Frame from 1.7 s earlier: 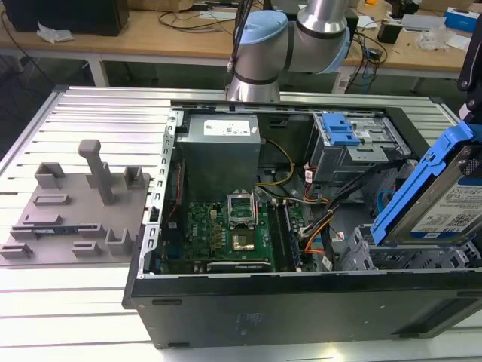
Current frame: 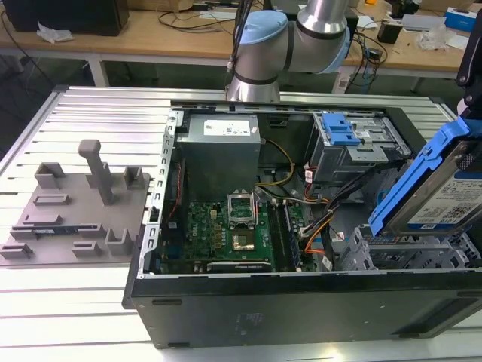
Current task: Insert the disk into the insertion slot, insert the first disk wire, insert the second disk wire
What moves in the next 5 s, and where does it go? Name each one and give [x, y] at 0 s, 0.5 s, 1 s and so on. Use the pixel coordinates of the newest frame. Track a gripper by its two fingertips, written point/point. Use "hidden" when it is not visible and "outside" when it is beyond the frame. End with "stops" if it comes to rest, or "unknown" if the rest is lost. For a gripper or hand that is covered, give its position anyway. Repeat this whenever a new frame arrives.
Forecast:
gripper: [454, 146]/[470, 168] [456, 146]/[471, 168] [454, 147]/[470, 168] [454, 147]/[469, 169] [453, 146]/[468, 168] [450, 144]/[465, 166] [447, 143]/[462, 163] [446, 143]/[461, 164] stops

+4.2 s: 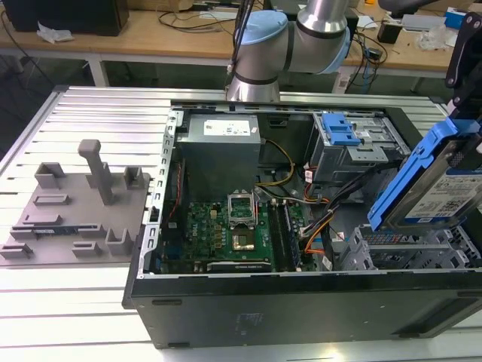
hard disk in blue caddy: [450, 179] [449, 180] [448, 181] [446, 184] [444, 186] [442, 189] [439, 193] [435, 198] [429, 205] [415, 221] [401, 236]
gripper: [445, 144]/[460, 165] [445, 145]/[459, 166] [443, 148]/[458, 169] [441, 152]/[455, 172] [439, 154]/[453, 175] [438, 157]/[451, 177] [434, 162]/[447, 183] [429, 169]/[441, 189] [424, 175]/[436, 196] [419, 183]/[429, 203] [411, 193]/[421, 213]

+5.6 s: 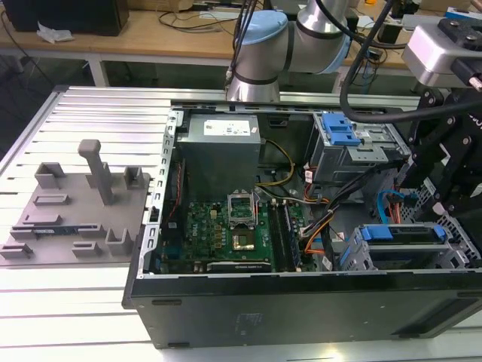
gripper: [409, 188]/[425, 217] [409, 188]/[425, 218] [409, 188]/[425, 218] [409, 188]/[424, 218] [411, 192]/[427, 221] [404, 194]/[422, 221] [400, 192]/[417, 217] [391, 176]/[408, 198] [386, 166]/[402, 184] [388, 165]/[406, 179] [391, 165]/[406, 173]

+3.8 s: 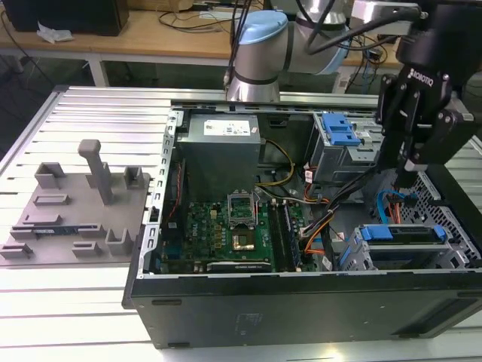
gripper: [386, 167]/[402, 186] [387, 165]/[404, 181] [391, 167]/[406, 176] [390, 162]/[404, 170] [397, 162]/[412, 170] [407, 165]/[422, 173] [415, 165]/[430, 172] [414, 164]/[429, 171] [410, 167]/[423, 174] [406, 166]/[419, 172] [409, 163]/[421, 169]

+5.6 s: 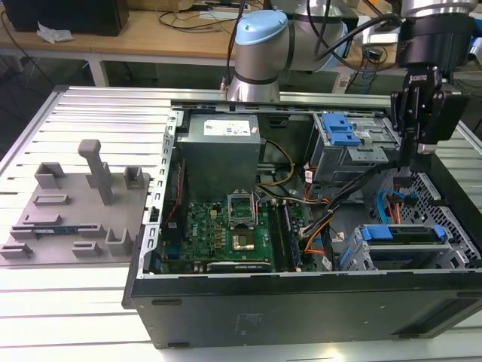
gripper: [408, 166]/[420, 171] [405, 169]/[415, 174] [404, 171]/[414, 176] [402, 173]/[411, 178] [400, 173]/[409, 179] [400, 173]/[409, 178] [400, 174]/[409, 180] stops

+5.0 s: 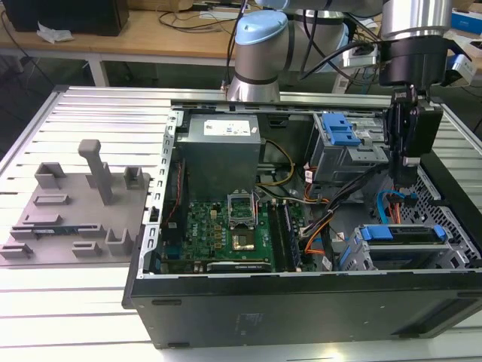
gripper: [400, 178]/[408, 183] [401, 179]/[407, 183] [401, 179]/[406, 183] [401, 180]/[406, 184] [402, 182]/[404, 183] [404, 182]/[405, 184] [407, 182]/[409, 184] [410, 182]/[412, 183] [403, 180]/[406, 181] [396, 177]/[398, 179] [394, 175]/[396, 177]

